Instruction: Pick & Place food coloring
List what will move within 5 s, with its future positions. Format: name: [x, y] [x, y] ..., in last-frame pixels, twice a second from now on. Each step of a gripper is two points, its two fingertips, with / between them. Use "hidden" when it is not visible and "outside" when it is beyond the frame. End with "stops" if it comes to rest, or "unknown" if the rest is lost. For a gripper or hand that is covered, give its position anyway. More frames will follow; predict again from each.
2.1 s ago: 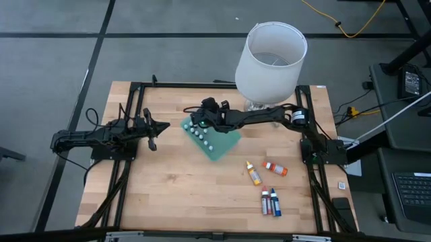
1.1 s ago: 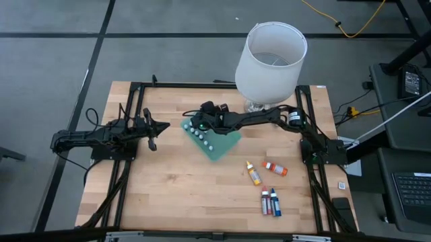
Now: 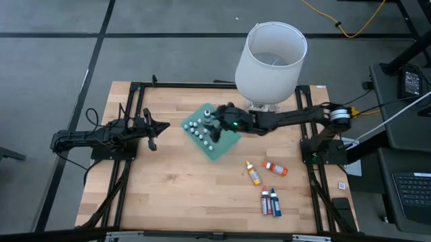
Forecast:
orange food coloring bottle: [275, 169] [275, 169] [275, 169] [275, 169] [275, 169] [276, 168] [273, 166] [260, 157] [238, 138] [217, 120] [215, 117]
robot's right gripper: [204, 124]/[211, 114] [231, 149]/[237, 139] [262, 164]/[267, 153] [265, 166]/[271, 156] [266, 170]/[270, 159] [266, 168]/[269, 160] [264, 166]/[266, 162] [247, 154]/[249, 149] [219, 132]/[223, 128] [212, 115]/[217, 113] [211, 113]/[216, 111]

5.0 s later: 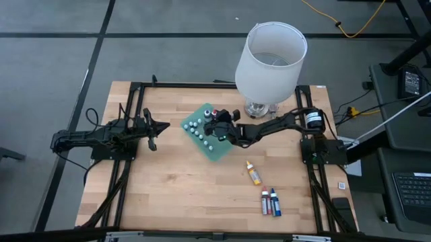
robot's right gripper: [211, 113]/[216, 111] [211, 115]/[217, 112] [210, 115]/[218, 111] [210, 115]/[218, 111] [210, 115]/[218, 111] [209, 117]/[217, 112] [212, 125]/[219, 118] [234, 153]/[240, 145] [247, 167]/[255, 159] [248, 171]/[256, 163] [244, 171]/[253, 165]

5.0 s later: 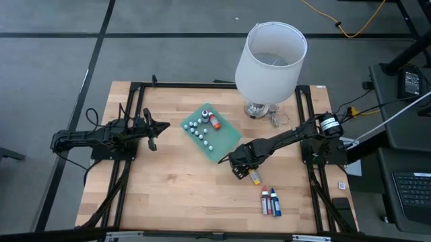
yellow food coloring bottle: [254, 174] [253, 175] [247, 170] [233, 157] [221, 142] [214, 129] [214, 125] [214, 127] [214, 131] stops
robot's right gripper: [244, 171]/[253, 165] [247, 169]/[252, 166] [242, 166]/[246, 163] [228, 153]/[231, 150] [217, 137]/[221, 133] [209, 125]/[214, 121] [212, 121]/[216, 118] [210, 124]/[215, 120] [207, 128]/[215, 123] [210, 128]/[216, 121] [233, 139]/[239, 130]

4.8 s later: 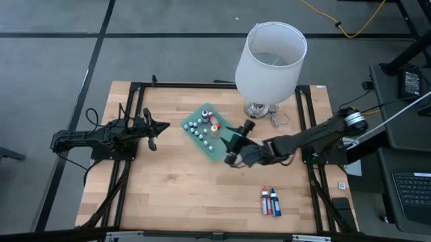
robot's right gripper: [221, 136]/[226, 127] [249, 149]/[255, 141] [265, 165]/[274, 162] [269, 190]/[279, 189] [265, 193]/[275, 192] [269, 197]/[279, 195] [270, 194]/[280, 193] [269, 194]/[278, 193] [269, 195]/[276, 194] stops

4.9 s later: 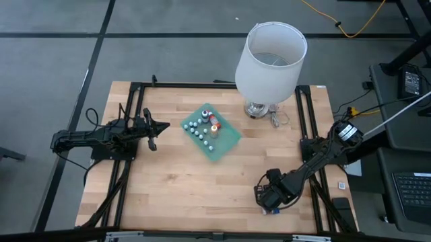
blue food coloring bottle: [273, 202] [276, 200] hidden hidden hidden [230, 134] [226, 127] [226, 125] [226, 125] [223, 128] [223, 132]
robot's right gripper: [269, 192]/[274, 192] [271, 190]/[277, 190] [264, 177]/[269, 177] [254, 164]/[259, 163] [243, 156]/[248, 155] [228, 139]/[232, 137] [224, 125]/[228, 123] [221, 124]/[226, 122] [224, 125]/[229, 122] [221, 126]/[226, 124] [219, 128]/[225, 124]

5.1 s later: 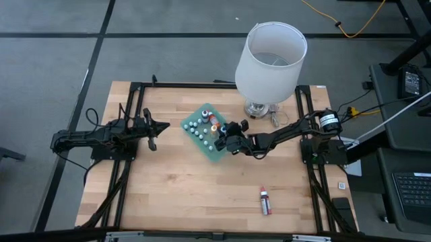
red food coloring bottle: [265, 202] [265, 202] [265, 202] [265, 202] [265, 202] [265, 202] [265, 202] [265, 202] [266, 204] [262, 201] [252, 192]
robot's right gripper: [218, 128]/[224, 124] [219, 126]/[228, 118] [236, 137]/[247, 133] [255, 163]/[267, 161] [251, 180]/[263, 179] [257, 190]/[269, 189] [256, 193]/[268, 192] [255, 195]/[267, 194] [259, 196]/[265, 195] [259, 196]/[264, 195] [244, 182]/[249, 180]

